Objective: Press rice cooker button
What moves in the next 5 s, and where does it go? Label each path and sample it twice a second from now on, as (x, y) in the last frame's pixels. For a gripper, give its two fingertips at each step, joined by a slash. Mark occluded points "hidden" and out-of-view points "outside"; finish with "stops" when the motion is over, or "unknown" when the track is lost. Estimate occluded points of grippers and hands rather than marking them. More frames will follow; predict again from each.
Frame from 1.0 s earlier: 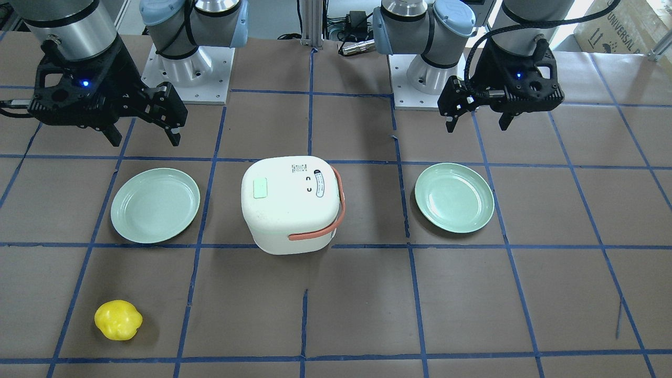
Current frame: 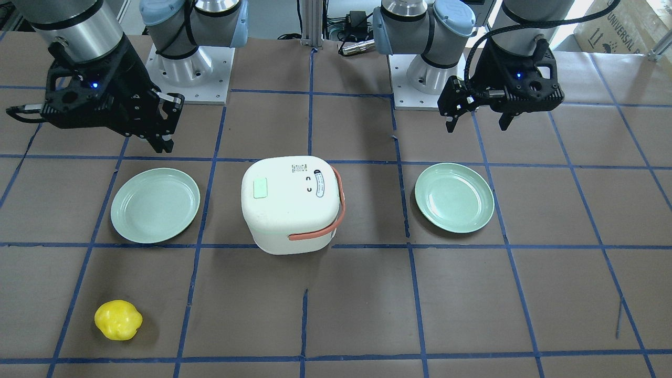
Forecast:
robot's right gripper: (177, 150)/(169, 151) (214, 160)/(214, 160) (243, 168)/(242, 168) (253, 174)/(253, 174) (259, 183)/(259, 183) (259, 187)/(259, 187) (260, 189)/(260, 189) stops

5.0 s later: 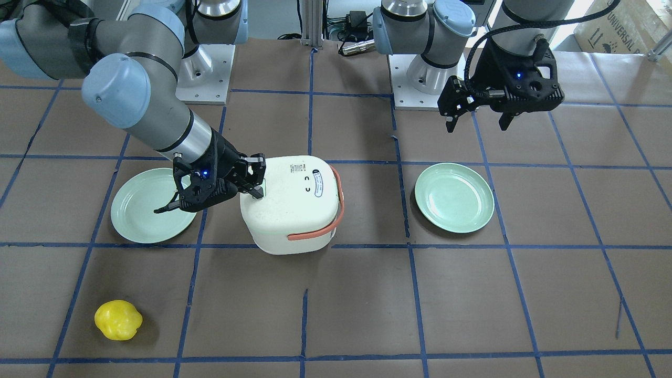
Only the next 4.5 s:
robot's right gripper: (260, 193)/(260, 193) (260, 193)/(260, 193) (261, 194)/(260, 194) (259, 180)/(256, 182) (242, 148)/(210, 158) (203, 130)/(143, 138) (176, 136)/(115, 137) (181, 150)/(124, 150) (184, 148)/(127, 148) (185, 146)/(128, 146)

